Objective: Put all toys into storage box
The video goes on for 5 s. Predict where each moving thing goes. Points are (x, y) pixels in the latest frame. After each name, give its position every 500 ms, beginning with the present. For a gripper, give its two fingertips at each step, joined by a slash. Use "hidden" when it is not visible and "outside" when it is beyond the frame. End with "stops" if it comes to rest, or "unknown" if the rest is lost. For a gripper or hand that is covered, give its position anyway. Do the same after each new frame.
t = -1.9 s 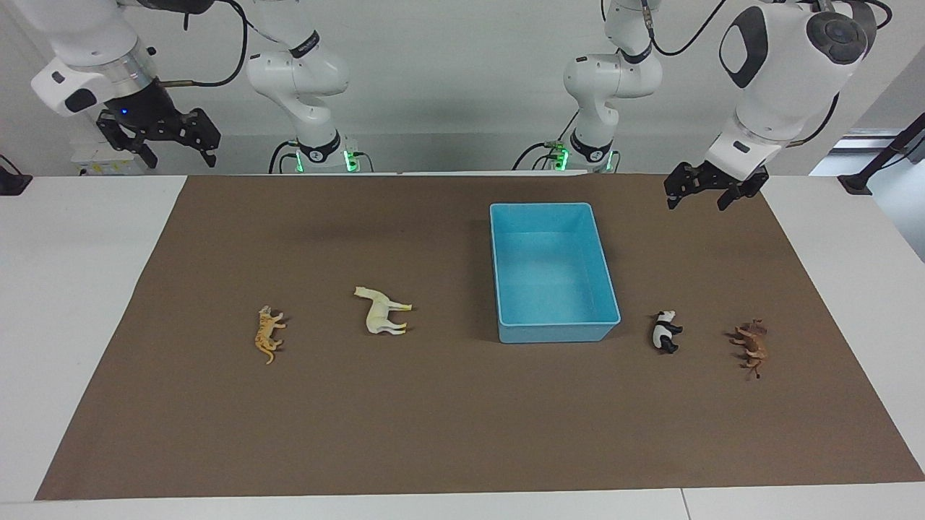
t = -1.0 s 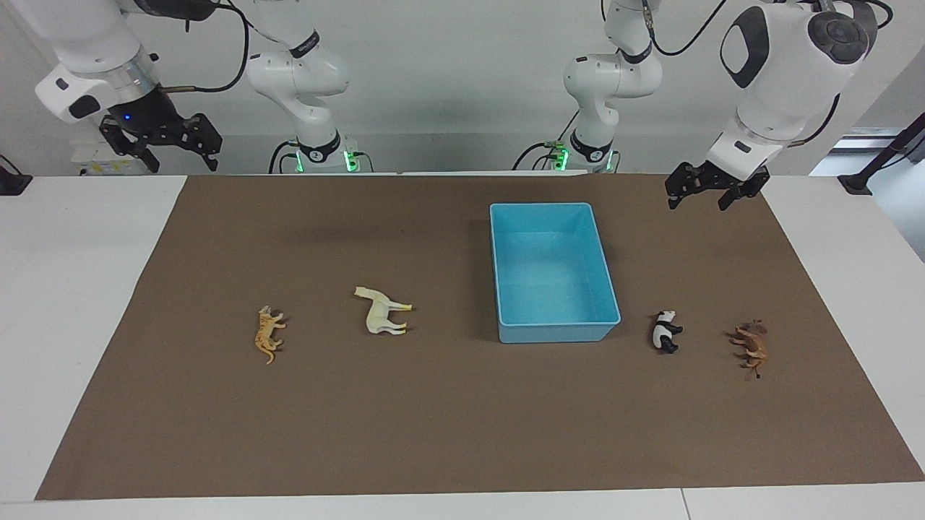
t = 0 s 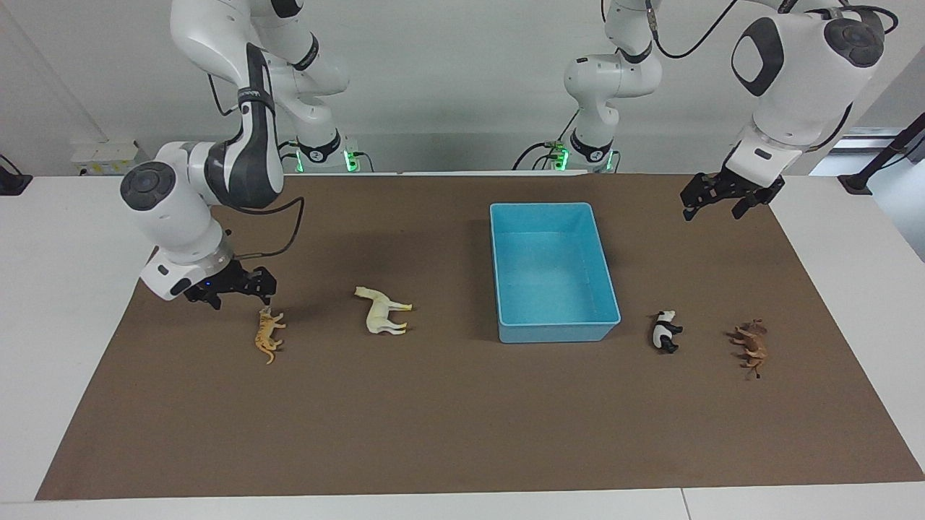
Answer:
orange toy tiger: (267, 332) (267, 332) (267, 332) (267, 332) (267, 332) (265, 335) (263, 337) (254, 328) (240, 285) (273, 249) (331, 226)
black and white toy panda: (665, 332) (665, 332) (665, 332) (665, 332) (665, 332) (666, 333) (669, 326) (634, 277) (566, 262) (554, 270) (551, 273)
robot's left gripper: (690, 216)/(735, 214) (684, 280)/(728, 277) (669, 312)/(710, 310) (656, 332)/(695, 330) (651, 331)/(689, 330) (657, 333)/(682, 332) (658, 324)/(681, 322) (626, 268)/(648, 263) (545, 260)/(566, 253) (543, 256)/(574, 246) (555, 262)/(590, 250)
robot's right gripper: (219, 305)/(265, 301) (232, 331)/(275, 328) (243, 334)/(285, 329) (247, 335)/(288, 332) (248, 335)/(289, 335) (253, 340)/(283, 340) (255, 342)/(279, 344) (249, 331)/(274, 333) (232, 285)/(260, 286) (246, 252)/(276, 251) (312, 232)/(342, 232)

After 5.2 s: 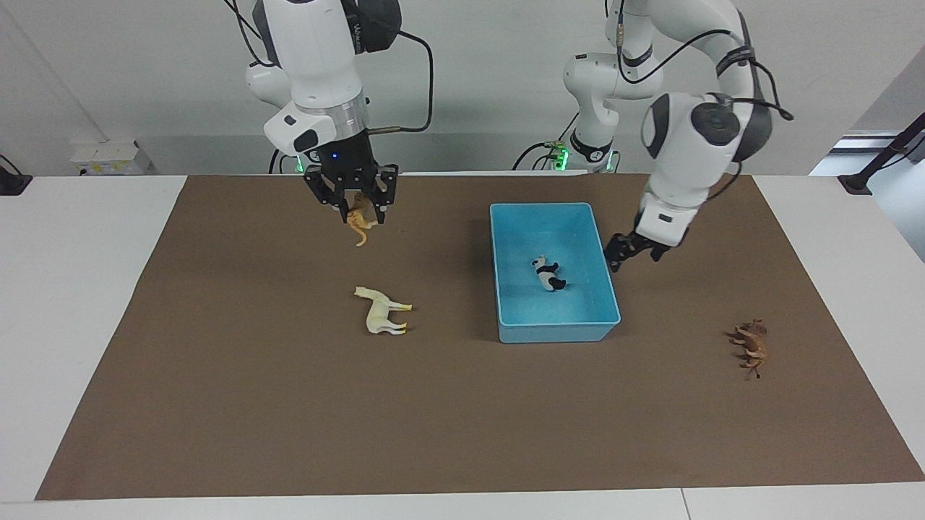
orange toy tiger: (358, 215) (440, 223) (534, 239) (559, 273) (543, 312) stops
cream toy horse: (382, 311) (382, 311) (382, 311) (382, 311) (382, 311) (382, 311) (382, 311) (382, 311) (382, 311) (380, 308) (391, 283)
brown toy lion: (752, 345) (752, 345) (752, 345) (752, 345) (752, 345) (751, 346) (747, 347) (706, 317) (630, 288) (532, 282) (517, 282)
robot's left gripper: (614, 269)/(652, 259) (701, 288)/(741, 281) (722, 317)/(761, 311) (743, 341)/(780, 333) (737, 352)/(774, 345) (735, 352)/(772, 345) (739, 354)/(756, 350) (719, 338)/(730, 334) (625, 284)/(634, 277) (542, 276)/(567, 259) (573, 266)/(602, 247)
robot's right gripper: (348, 220)/(378, 221) (426, 213)/(456, 210) (532, 247)/(560, 239) (551, 264)/(589, 254) (469, 273)/(517, 272) (374, 308)/(418, 314) (359, 309)/(399, 314) (353, 312)/(393, 315) (355, 315)/(394, 316) (369, 315)/(386, 316) (364, 291)/(383, 293)

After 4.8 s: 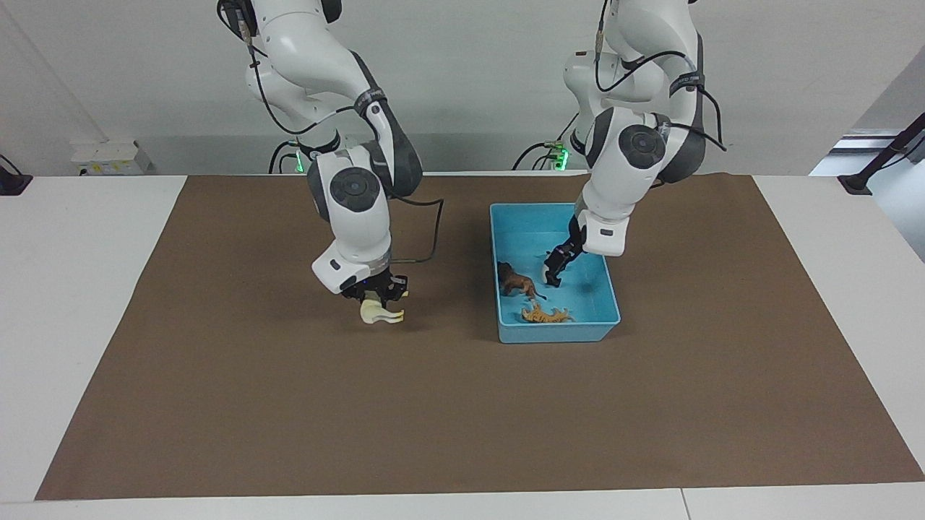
cream toy horse: (377, 300) (417, 252) (522, 237) (570, 263) (570, 303) (575, 309) stops
robot's left gripper: (554, 274)/(582, 253) (642, 232)/(679, 218) (660, 207)/(704, 202) (663, 208)/(709, 205) (666, 212)/(712, 210) stops
robot's right gripper: (366, 305)/(384, 307) (404, 257)/(425, 257) (543, 232)/(564, 226) (563, 254)/(589, 246) (533, 245)/(581, 236) (378, 263)/(432, 258) (232, 280)/(288, 274) (185, 228)/(242, 225) (182, 193)/(235, 191) (165, 181)/(220, 179) (151, 182)/(208, 181)

